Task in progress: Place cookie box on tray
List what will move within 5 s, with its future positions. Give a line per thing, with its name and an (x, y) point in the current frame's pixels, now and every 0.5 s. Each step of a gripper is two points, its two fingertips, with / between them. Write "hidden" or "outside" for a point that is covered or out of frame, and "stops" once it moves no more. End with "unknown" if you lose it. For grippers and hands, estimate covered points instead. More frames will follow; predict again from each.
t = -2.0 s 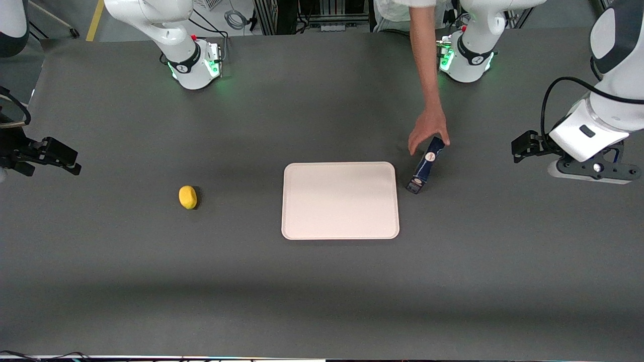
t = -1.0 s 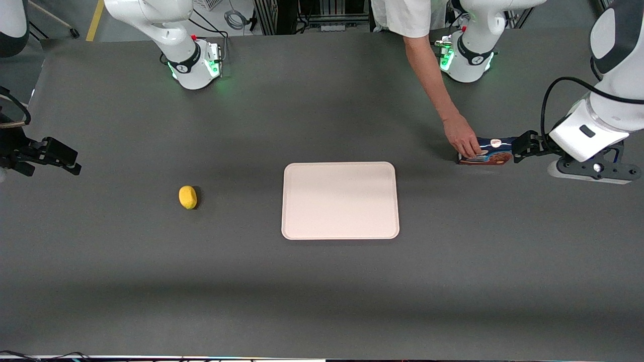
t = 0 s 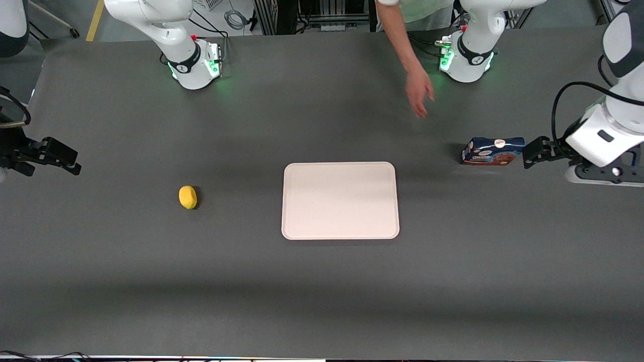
right gripper: (523, 151)/(526, 167) (534, 154)/(536, 170) (540, 155)/(542, 171) (540, 155)/(542, 171) (540, 155)/(542, 171) (541, 154)/(543, 170) (545, 154)/(551, 176) (553, 160)/(570, 194) (549, 155)/(568, 192) (531, 143)/(547, 175) (518, 144)/(526, 164)

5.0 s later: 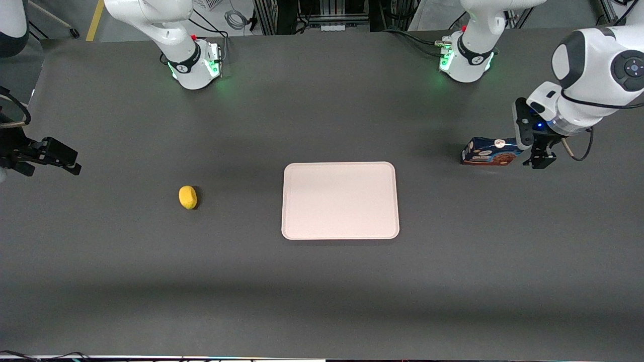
blue cookie box: (493, 151) (493, 151) (493, 151) (493, 151) (493, 151) (493, 151) (493, 151) (492, 153) (496, 154) (505, 154) (515, 153)
right gripper: (517, 144)/(525, 164) (516, 142)/(523, 158) (507, 143)/(516, 158) (499, 144)/(507, 160) (494, 144)/(502, 160) (492, 145)/(500, 161) (493, 147)/(498, 161) (495, 147)/(498, 159) (500, 148)/(503, 160) (512, 146)/(517, 158) (528, 142)/(535, 153)

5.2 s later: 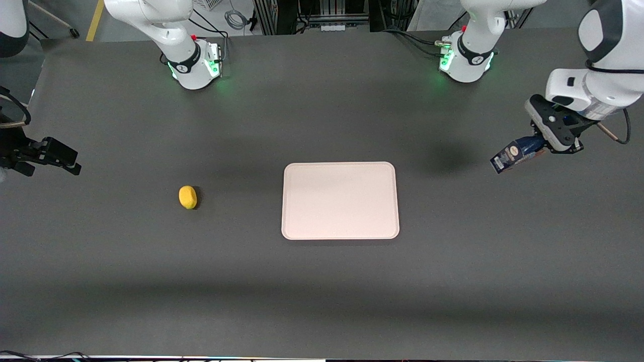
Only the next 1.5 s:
blue cookie box: (519, 153) (458, 152) (404, 147) (385, 177)
right gripper: (535, 140)/(542, 151) (460, 138)/(473, 142) (399, 140)/(417, 140) (377, 173)/(395, 173)

